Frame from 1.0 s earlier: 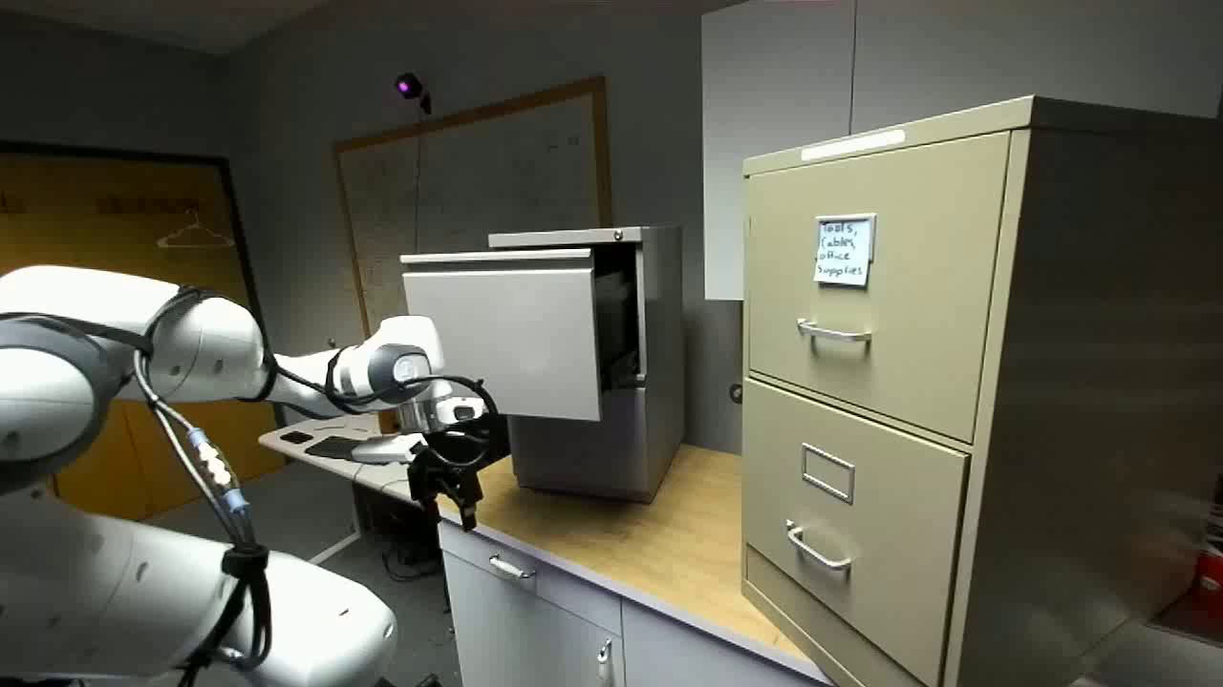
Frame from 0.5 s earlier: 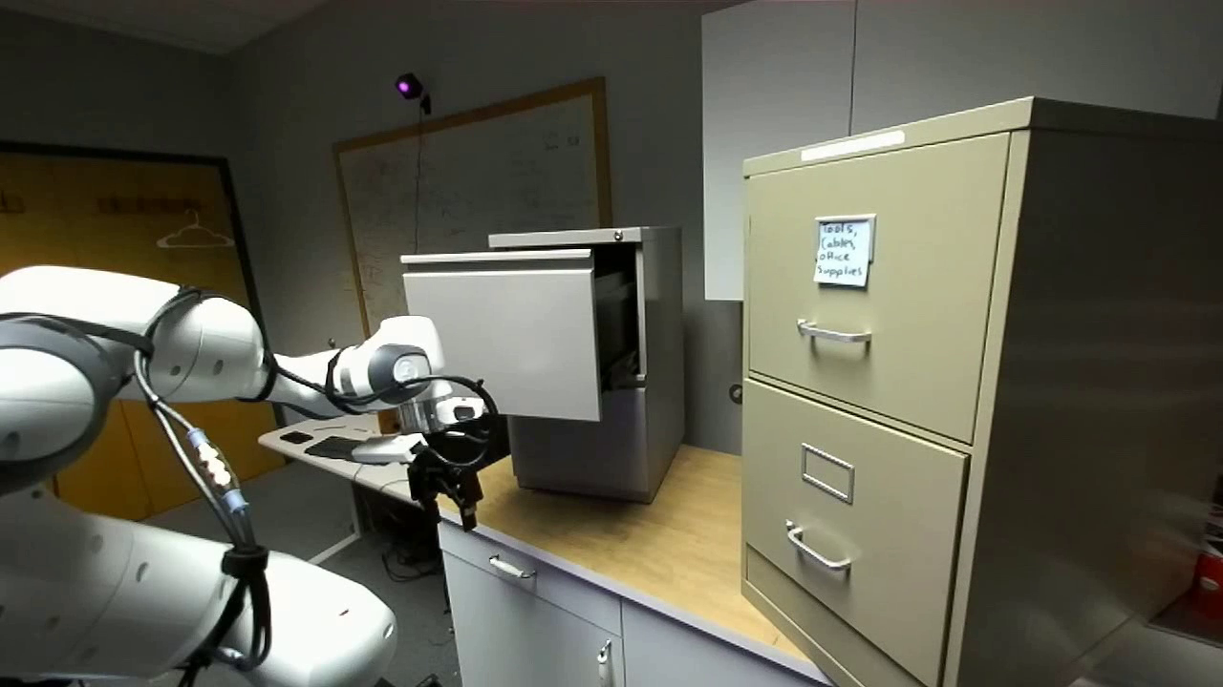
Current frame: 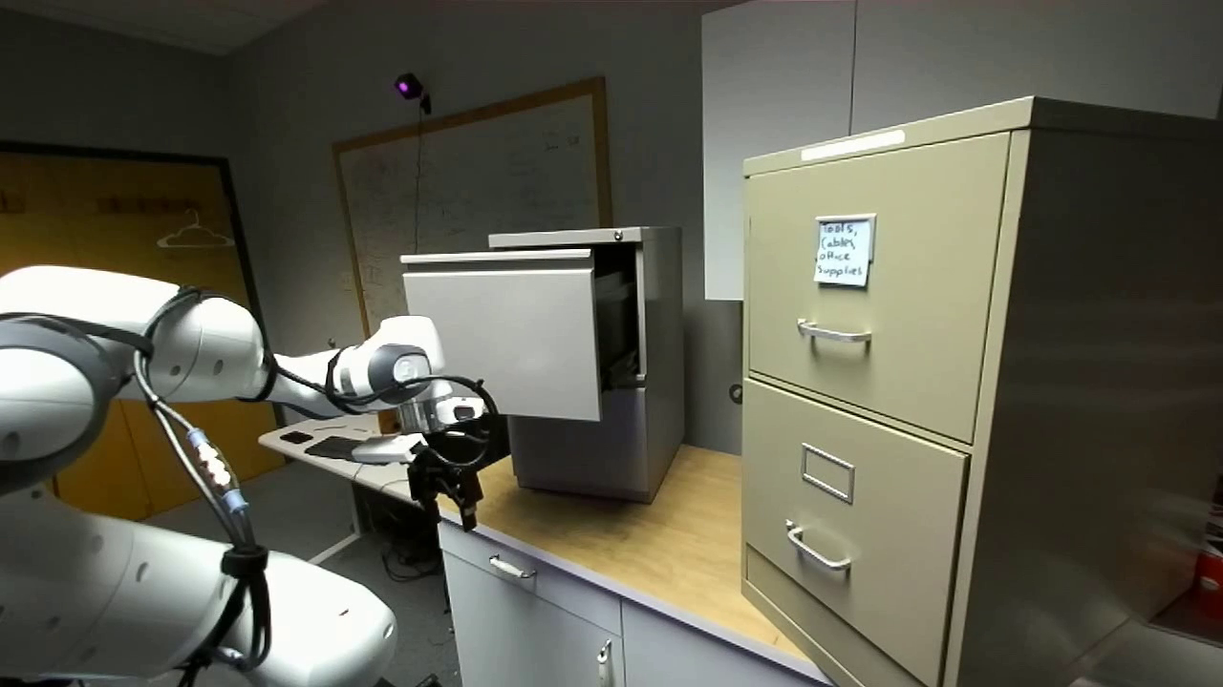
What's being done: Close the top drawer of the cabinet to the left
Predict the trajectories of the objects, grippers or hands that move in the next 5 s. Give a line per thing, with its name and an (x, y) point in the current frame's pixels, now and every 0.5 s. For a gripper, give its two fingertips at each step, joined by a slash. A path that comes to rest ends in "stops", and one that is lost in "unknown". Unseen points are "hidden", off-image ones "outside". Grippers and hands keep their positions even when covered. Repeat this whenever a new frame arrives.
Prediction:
gray file cabinet drawer: (518, 334) (518, 334) (518, 334) (518, 334) (518, 334) (518, 334) (525, 331) (532, 328) (548, 320) (562, 314) (569, 311)
gripper: (471, 527)/(437, 523) (474, 523)/(441, 519) (489, 480)/(457, 481) (488, 433)/(473, 434) (487, 391)/(485, 391) (478, 336)/(475, 337) (474, 309)/(471, 310) (489, 304)/(485, 305) (513, 297)/(510, 298) (533, 294)/(530, 294) (535, 294)/(532, 294)

